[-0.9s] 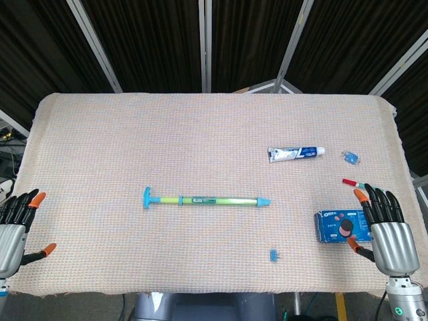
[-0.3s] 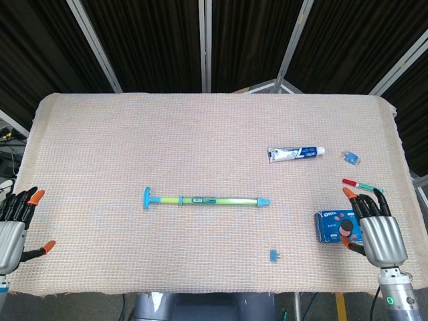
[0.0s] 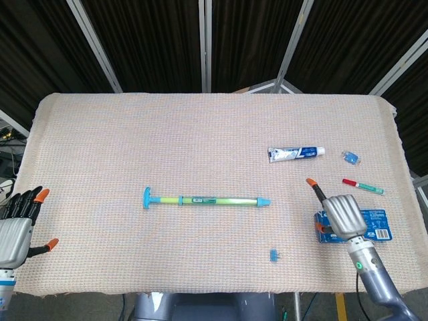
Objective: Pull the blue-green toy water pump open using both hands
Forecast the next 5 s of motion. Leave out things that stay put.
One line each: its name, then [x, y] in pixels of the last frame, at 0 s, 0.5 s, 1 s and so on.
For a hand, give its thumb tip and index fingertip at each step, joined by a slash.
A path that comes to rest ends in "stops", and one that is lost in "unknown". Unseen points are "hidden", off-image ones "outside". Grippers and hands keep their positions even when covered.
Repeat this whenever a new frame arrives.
left robot hand: [58, 239]/[48, 189] [58, 237]/[50, 189] [58, 237]/[50, 188] [59, 237]/[51, 188] [58, 236]/[50, 187] [104, 221]/[110, 178] [136, 214]/[143, 191] [150, 212]/[156, 199] [152, 213]/[156, 203] [152, 212]/[156, 204] [149, 211]/[152, 203]
right robot hand: [316, 223]/[308, 179] [265, 216]/[253, 185] [255, 213]/[247, 192] [245, 212]/[239, 195] [240, 209]/[236, 199] [241, 210]/[237, 201] [240, 211]/[236, 202] [239, 212]/[235, 202] [238, 212]/[234, 203] [239, 212]/[235, 203] [242, 210]/[239, 201]

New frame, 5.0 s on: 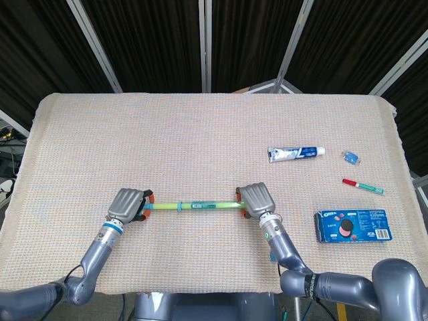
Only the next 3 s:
blue-green toy water pump: [203, 205] [203, 201] [203, 197] [205, 193] [207, 192] [207, 193] [203, 193]
left robot hand: [149, 211]/[152, 203] [137, 205]/[139, 197] [126, 203]/[127, 195] [119, 201]/[120, 194] [115, 200]/[116, 193] [116, 200]/[116, 193] [103, 203]/[101, 159]
right robot hand: [242, 210]/[239, 201] [253, 206]/[251, 196] [267, 199]/[265, 189] [278, 195]/[277, 185] [285, 191]/[284, 182] [286, 193]/[285, 184] [296, 202]/[292, 157]

